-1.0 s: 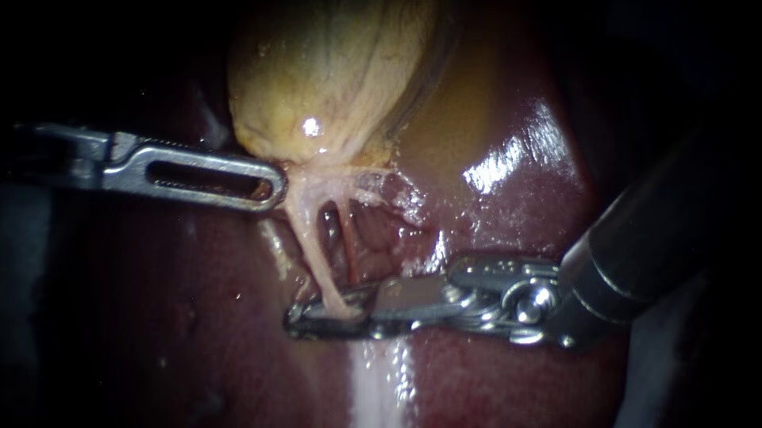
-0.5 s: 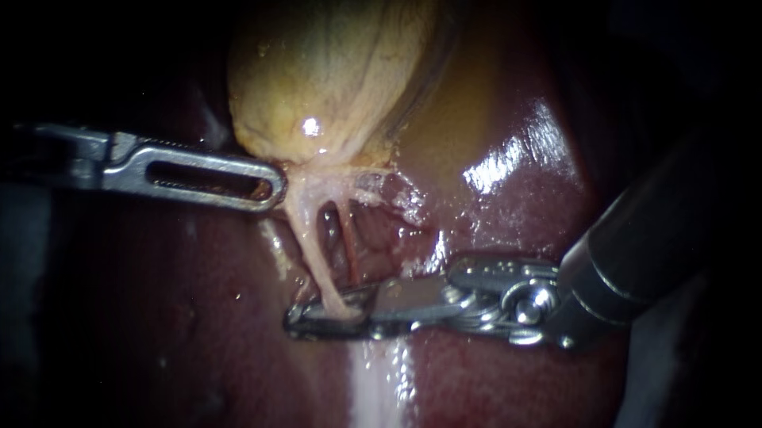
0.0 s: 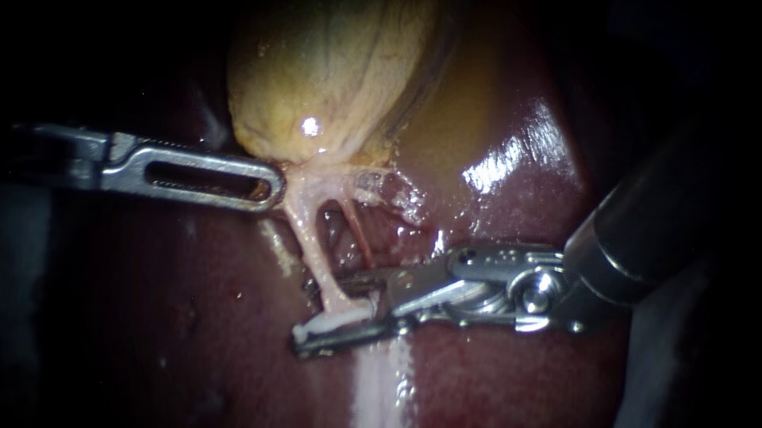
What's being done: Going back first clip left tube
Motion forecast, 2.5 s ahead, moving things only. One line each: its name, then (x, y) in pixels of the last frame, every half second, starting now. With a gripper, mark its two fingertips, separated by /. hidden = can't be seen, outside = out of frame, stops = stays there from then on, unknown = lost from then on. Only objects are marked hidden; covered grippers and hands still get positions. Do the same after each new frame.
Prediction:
left gripper: (285, 190)/(282, 184) (285, 190)/(282, 184) (285, 190)/(282, 184) (285, 190)/(282, 184) (285, 190)/(282, 184) (300, 196)/(298, 189)
right gripper: (305, 291)/(295, 350) (312, 294)/(302, 358) (324, 295)/(317, 358) (349, 263)/(342, 328) (451, 204)/(445, 282) (461, 199)/(460, 276)

